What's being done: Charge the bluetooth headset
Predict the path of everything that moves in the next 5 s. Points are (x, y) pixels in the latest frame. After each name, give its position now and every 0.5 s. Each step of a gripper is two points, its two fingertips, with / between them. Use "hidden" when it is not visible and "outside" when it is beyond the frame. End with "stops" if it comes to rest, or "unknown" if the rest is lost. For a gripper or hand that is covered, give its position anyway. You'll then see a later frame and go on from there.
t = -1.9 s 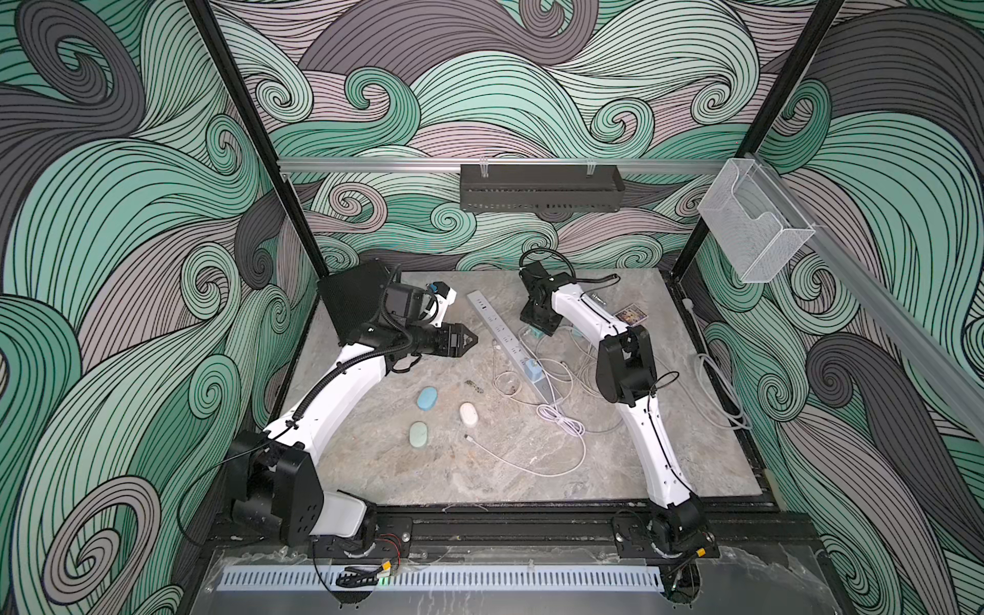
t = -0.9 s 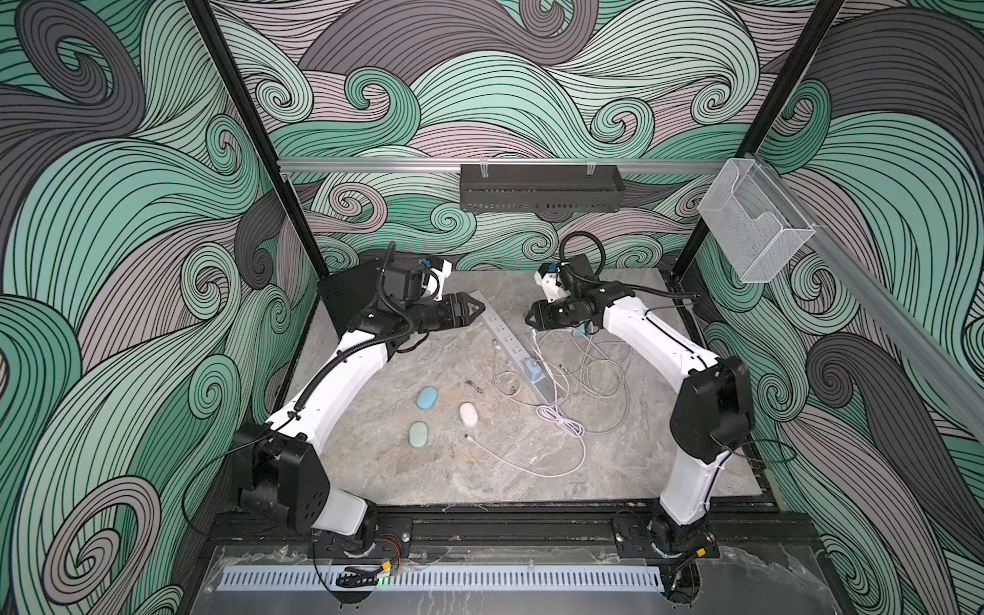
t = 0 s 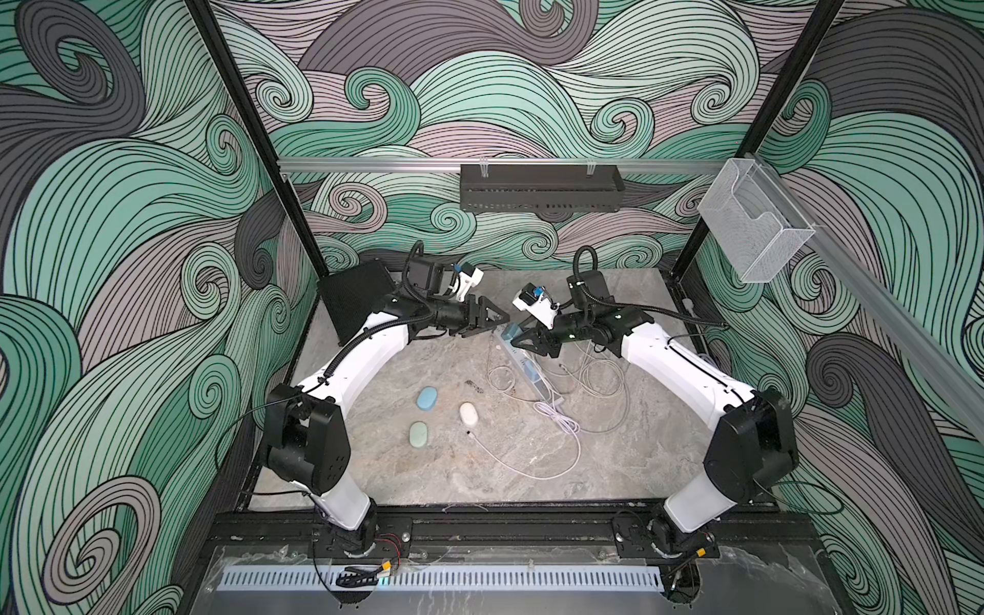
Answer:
teal charger plug: (510, 334) (506, 340) (506, 340) (512, 335) (518, 327) (521, 325) (525, 323) (528, 321) (531, 319) (540, 324) (535, 335)
robot's left gripper: (496, 325)/(509, 319) (502, 336)/(513, 330) (507, 334)/(513, 331) (508, 329)/(512, 325) (511, 324)/(514, 320) (516, 320)/(519, 317) (521, 318)/(523, 315) (523, 315)/(525, 313) (485, 309)/(493, 304) (461, 335)/(475, 334) (479, 326)/(490, 332)
robot's right gripper: (513, 342)/(517, 330) (508, 344)/(512, 331) (511, 342)/(519, 325) (515, 333)/(520, 332) (530, 326)/(534, 328) (527, 327)/(528, 329) (523, 327)/(523, 329) (522, 321)/(522, 323) (530, 325)/(532, 327) (540, 330)/(547, 330) (538, 356)/(544, 351)

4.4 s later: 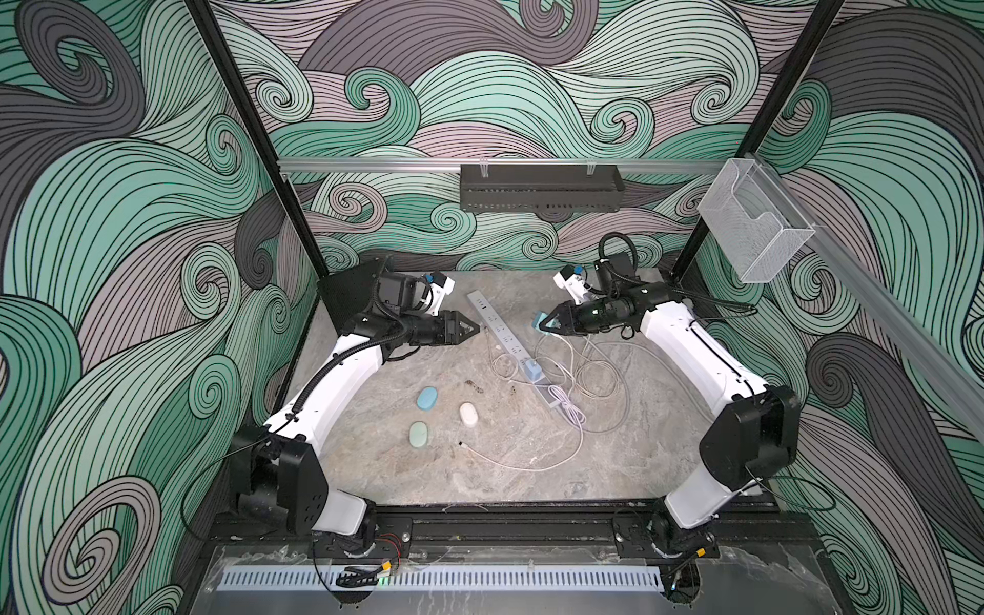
teal charger plug: (541, 321) (536, 332) (531, 343) (527, 352) (527, 351) (527, 351) (531, 356) (534, 362) (525, 383) (512, 400) (511, 401)
robot's left gripper: (465, 331)/(478, 329) (471, 326)/(484, 329) (500, 332)/(507, 344) (511, 342)/(515, 355) (518, 348)/(521, 360) (521, 352)/(522, 359) (523, 350)/(523, 357) (523, 348)/(524, 355) (526, 345)/(526, 347) (504, 346)/(513, 355) (497, 370)/(507, 384)
robot's right gripper: (541, 327)/(547, 328) (537, 352)/(544, 348) (538, 360)/(542, 353) (532, 359)/(533, 351) (529, 359)/(529, 350) (530, 360)/(531, 351) (533, 360)/(533, 350) (538, 355)/(538, 344) (533, 356)/(535, 348) (545, 354)/(555, 345) (553, 368)/(566, 360)

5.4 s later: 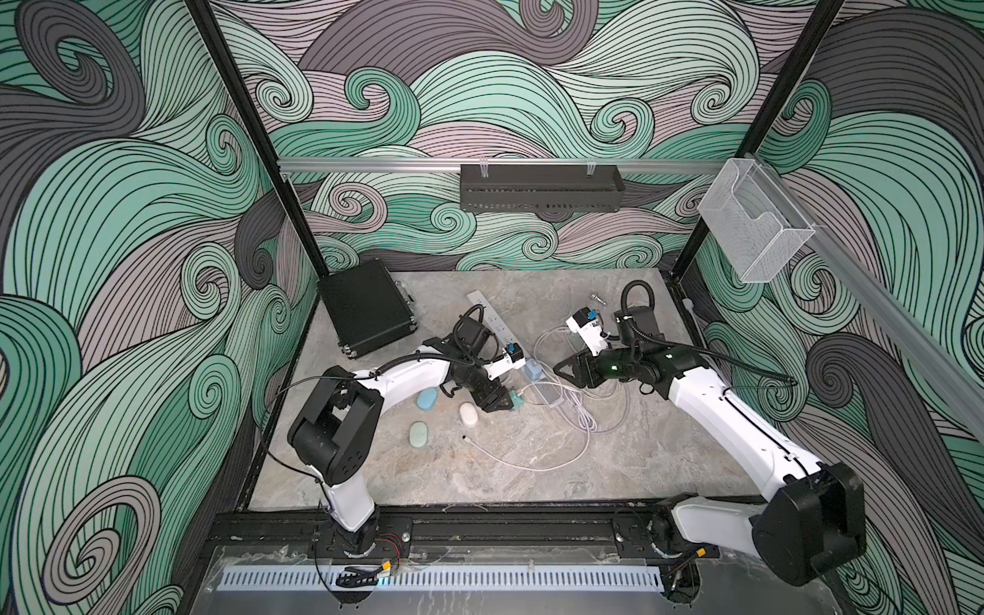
teal charger plug: (514, 400) (513, 401) (512, 401) (517, 400) (531, 395) (534, 396) (537, 398) (538, 394) stops
robot's left gripper: (500, 389)/(511, 406) (509, 385)/(518, 401) (513, 399)/(517, 405) (523, 388)/(526, 396) (532, 384)/(534, 390) stops
robot's right gripper: (554, 370)/(567, 363) (557, 368)/(570, 362) (560, 368)/(573, 362) (559, 378)/(568, 370) (554, 398)/(559, 387) (545, 395)/(548, 386) (541, 393)/(542, 387) (541, 392)/(542, 387) (545, 383)/(546, 378) (546, 389)/(547, 378) (541, 393)/(543, 382)

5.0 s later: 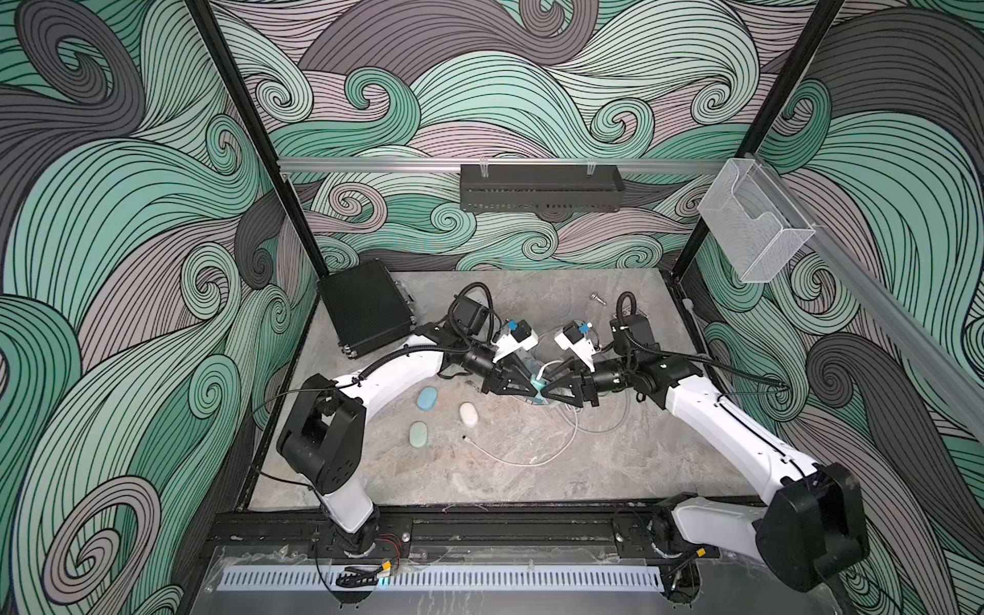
teal charger plug: (540, 387) (540, 391) (539, 383) (536, 349) (526, 327) (518, 332) (517, 339) stops
robot's left gripper: (536, 385)/(536, 392) (537, 388)/(536, 395) (536, 386)/(536, 394) (487, 362)/(500, 375) (458, 357)/(475, 366) stops
robot's right gripper: (541, 393)/(543, 382) (538, 390)/(540, 381) (538, 389)/(539, 383) (539, 340)/(544, 335) (523, 328)/(530, 324) (514, 331)/(521, 328) (512, 339)/(519, 336) (514, 342)/(521, 339) stops

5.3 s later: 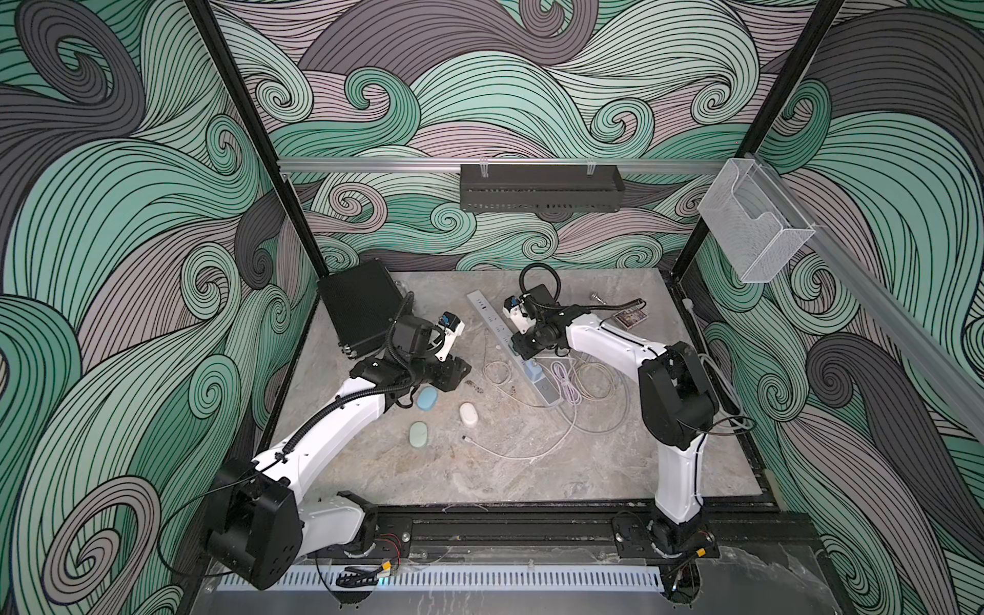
robot's right gripper: (517, 349)/(523, 345) (515, 347)/(522, 343) (513, 348)/(520, 344) (512, 351)/(519, 347) (512, 350)/(519, 346) (511, 350)/(518, 346) (513, 360)/(526, 353) (540, 338)/(557, 330) (573, 338)/(588, 336) (590, 316)/(601, 317) (583, 326)/(597, 327)

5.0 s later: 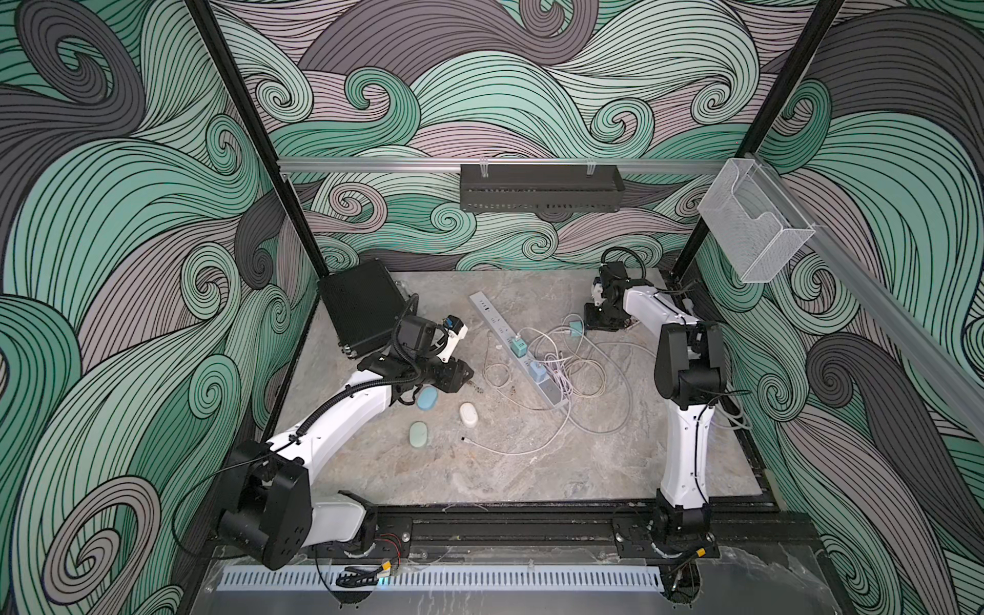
teal charger plug: (577, 327) (577, 327) (577, 327) (578, 327) (601, 289) (620, 271) (606, 269) (597, 279) (590, 285) (589, 291) (578, 303)
white charging cable: (589, 375) (589, 375) (589, 375) (589, 375) (587, 358) (592, 344) (590, 349) (587, 353) (585, 356) stops
robot's left gripper: (455, 366)/(472, 373) (455, 367)/(472, 374) (455, 367)/(472, 375) (454, 366)/(471, 374) (462, 325)/(480, 332) (471, 284)/(490, 293) (502, 271)/(516, 285) (538, 285)/(551, 302) (551, 290)/(562, 304) (564, 296)/(565, 298) (563, 298)/(564, 300)
robot's right gripper: (585, 326)/(599, 327) (572, 323)/(588, 325) (569, 324)/(586, 323) (574, 325)/(587, 322) (599, 287)/(615, 285) (616, 262)/(634, 261) (602, 265)/(618, 263) (593, 278)/(607, 277) (588, 285)/(602, 285) (587, 290)/(600, 291) (589, 309)/(608, 306)

